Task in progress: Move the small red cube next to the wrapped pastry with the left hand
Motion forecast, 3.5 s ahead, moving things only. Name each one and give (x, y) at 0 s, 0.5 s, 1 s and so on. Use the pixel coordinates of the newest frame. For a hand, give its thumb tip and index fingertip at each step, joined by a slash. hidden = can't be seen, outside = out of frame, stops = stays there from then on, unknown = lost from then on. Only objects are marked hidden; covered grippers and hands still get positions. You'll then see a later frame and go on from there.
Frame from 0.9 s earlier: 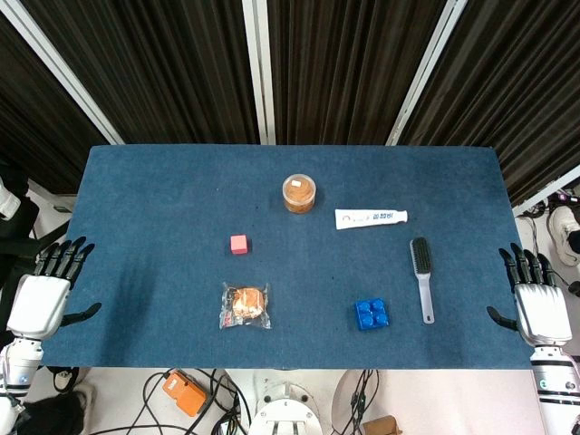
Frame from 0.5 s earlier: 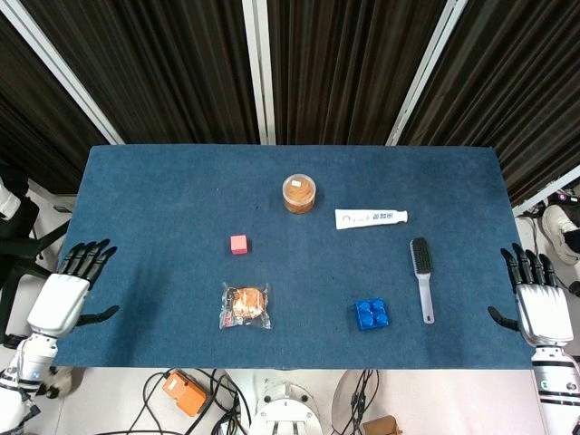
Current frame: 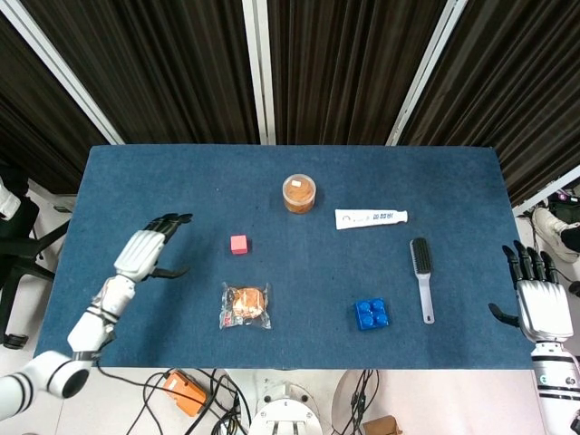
small red cube: (238, 244) (238, 244) (239, 244) (241, 243) (211, 271) (203, 300) (202, 306) (202, 306)
left robot hand: (188, 268)/(191, 220) (229, 255)/(230, 220) (242, 255)/(245, 230) (246, 252)/(245, 232) (215, 280)/(215, 261) (206, 310)/(208, 290) (198, 318)/(207, 285) (167, 308)/(176, 261)
right robot hand: (489, 304)/(504, 246) (492, 302)/(506, 244) (496, 302)/(513, 244) (499, 302)/(517, 243) (493, 302)/(508, 244) stops

